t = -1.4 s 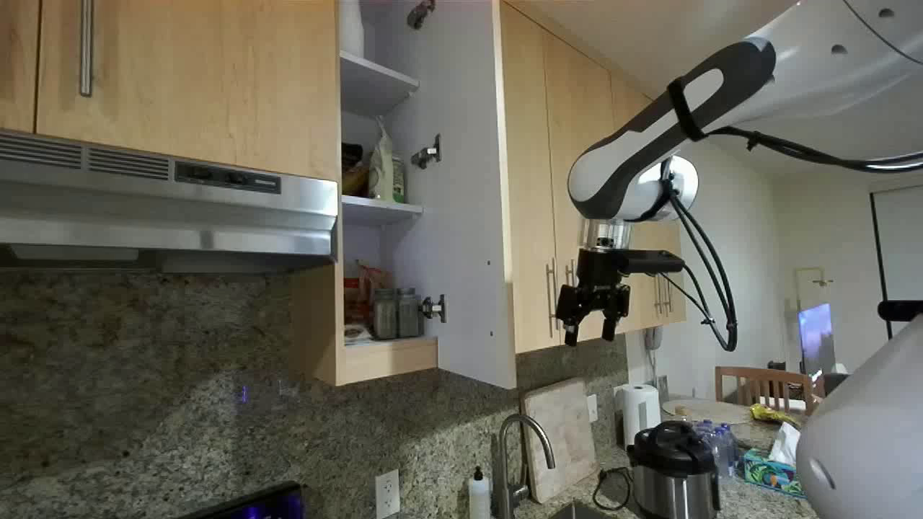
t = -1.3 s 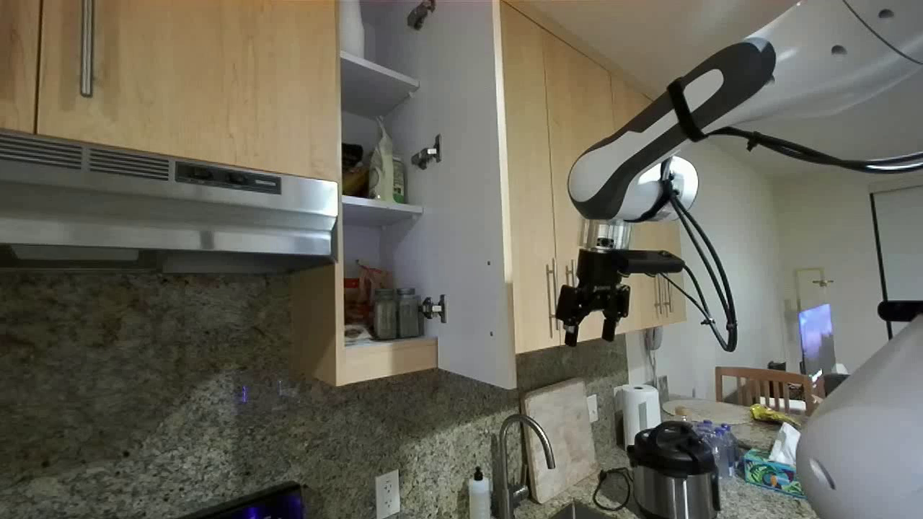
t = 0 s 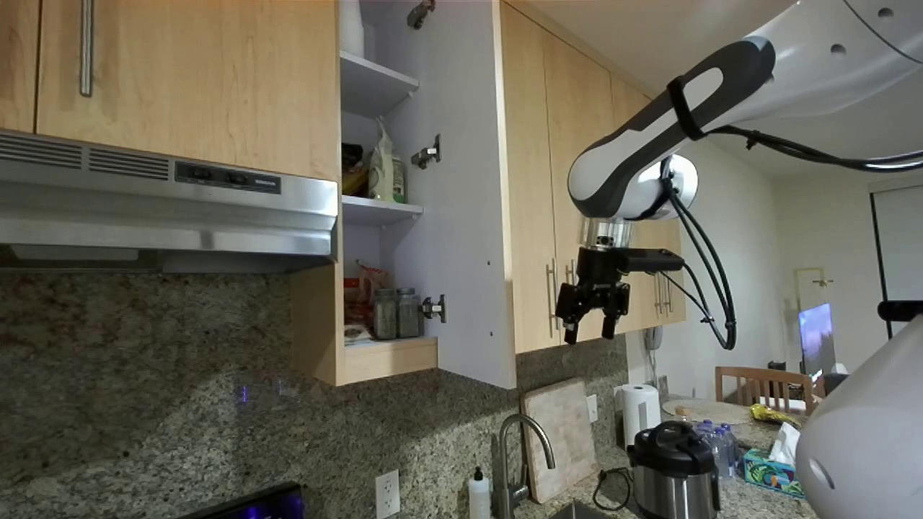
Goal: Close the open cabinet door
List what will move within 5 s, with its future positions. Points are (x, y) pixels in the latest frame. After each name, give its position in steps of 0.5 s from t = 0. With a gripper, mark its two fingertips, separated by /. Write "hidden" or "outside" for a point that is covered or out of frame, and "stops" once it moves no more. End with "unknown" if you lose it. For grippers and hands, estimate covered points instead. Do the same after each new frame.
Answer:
wooden cabinet door: (470, 189) (470, 189) (470, 189) (470, 189) (470, 189) (470, 189) (470, 189) (465, 189) (459, 190) (451, 191) (442, 195)
gripper: (607, 339)/(572, 344) (604, 311)/(569, 315) (607, 273)/(575, 277) (612, 243)/(584, 249) (593, 215)/(565, 217) (557, 201)/(529, 200) (534, 197)/(505, 196) (524, 194)/(495, 194) (515, 193)/(485, 193) (503, 196)/(474, 196) (486, 195)/(456, 196)

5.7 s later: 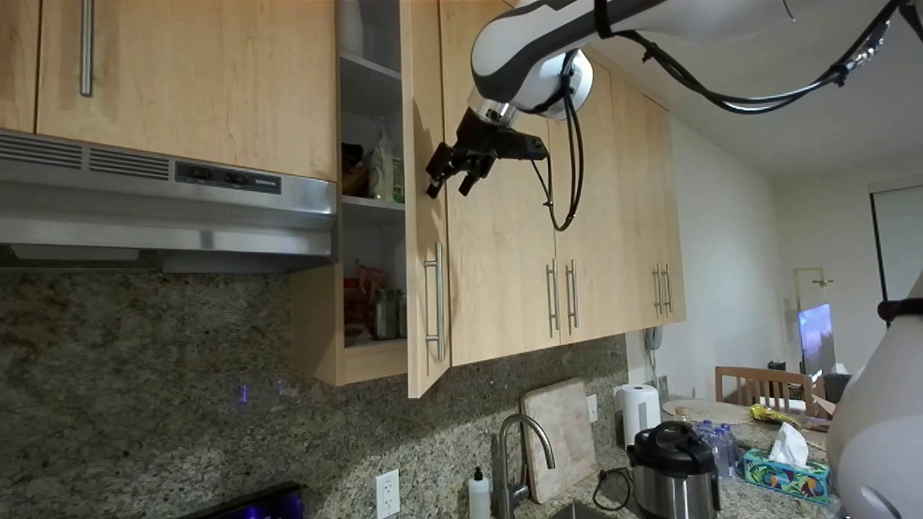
wooden cabinet door: (424, 195) (412, 193) (406, 193) (400, 192) (397, 191) stops
gripper: (462, 194)/(432, 196) (443, 193)/(413, 195) (432, 192)/(402, 195) (423, 192)/(393, 194) (415, 190)/(385, 193) (411, 193)/(382, 199) (410, 198)/(380, 204) (418, 202)/(387, 208) (435, 222)/(402, 227) (464, 241)/(430, 247) (500, 270)/(465, 278)

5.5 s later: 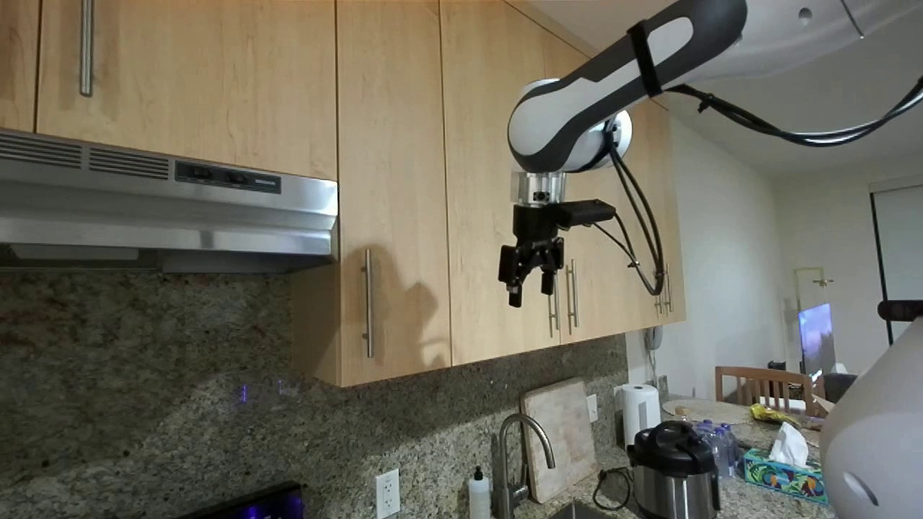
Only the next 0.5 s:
gripper: (546, 295)/(516, 306) (581, 314)/(556, 327)

